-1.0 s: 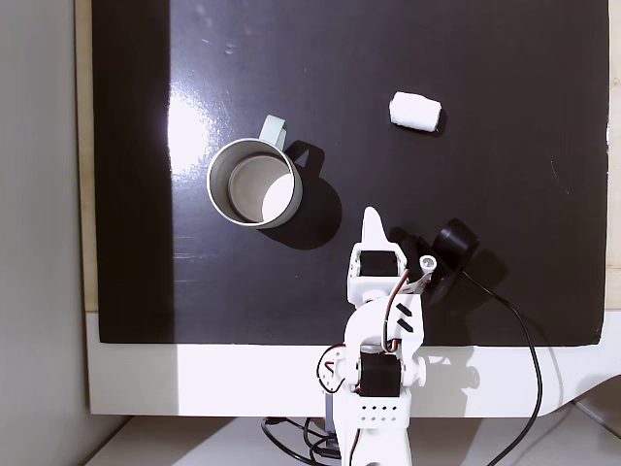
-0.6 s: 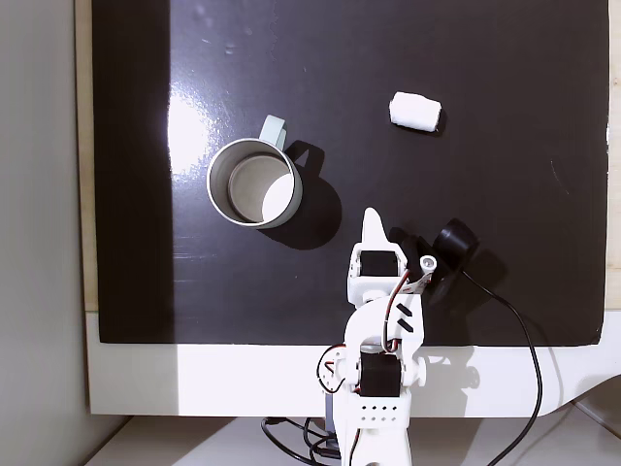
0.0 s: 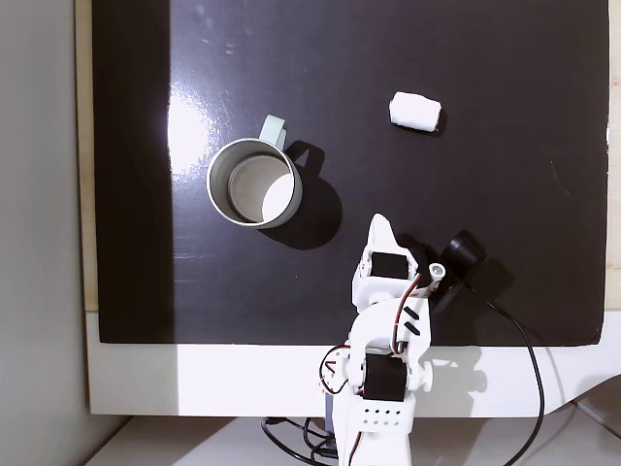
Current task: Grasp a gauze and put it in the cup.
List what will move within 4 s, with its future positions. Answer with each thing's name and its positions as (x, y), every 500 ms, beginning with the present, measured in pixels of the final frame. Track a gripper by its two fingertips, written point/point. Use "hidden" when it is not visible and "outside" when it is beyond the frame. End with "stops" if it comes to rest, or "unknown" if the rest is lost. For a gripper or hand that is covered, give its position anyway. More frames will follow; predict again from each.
gripper: (383, 217)/(383, 217) (395, 174)/(396, 173) (409, 140)/(435, 93) (405, 139)/(429, 95) (409, 137)/(420, 117) (414, 142)/(417, 136) (392, 107)/(396, 98) (288, 143)/(288, 133) (256, 190)/(254, 182)

